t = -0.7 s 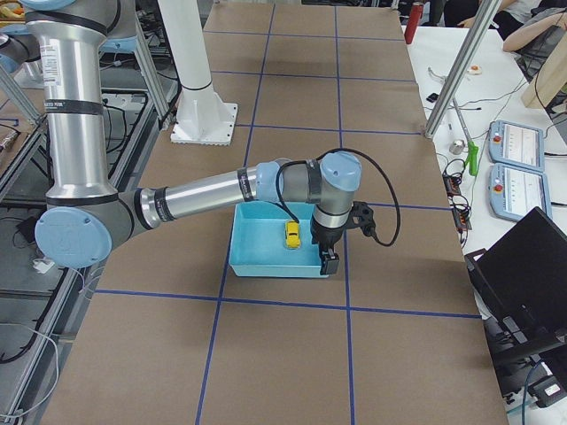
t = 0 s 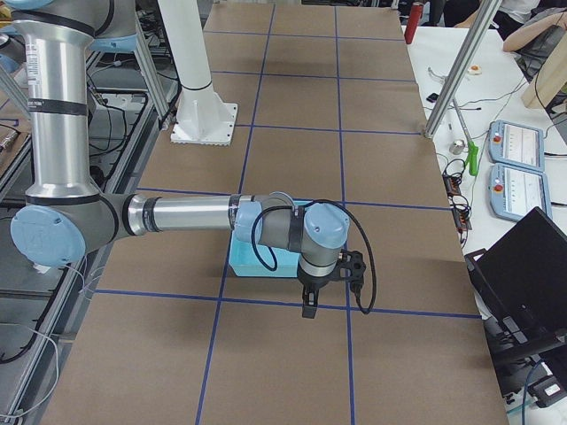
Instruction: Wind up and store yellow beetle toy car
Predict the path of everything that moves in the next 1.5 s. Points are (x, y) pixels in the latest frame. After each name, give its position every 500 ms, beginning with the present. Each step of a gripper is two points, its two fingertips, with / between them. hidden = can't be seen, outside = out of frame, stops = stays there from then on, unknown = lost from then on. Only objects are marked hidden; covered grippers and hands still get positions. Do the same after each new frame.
robot's right gripper: (309, 278)/(306, 311) (300, 302)/(299, 335) stops

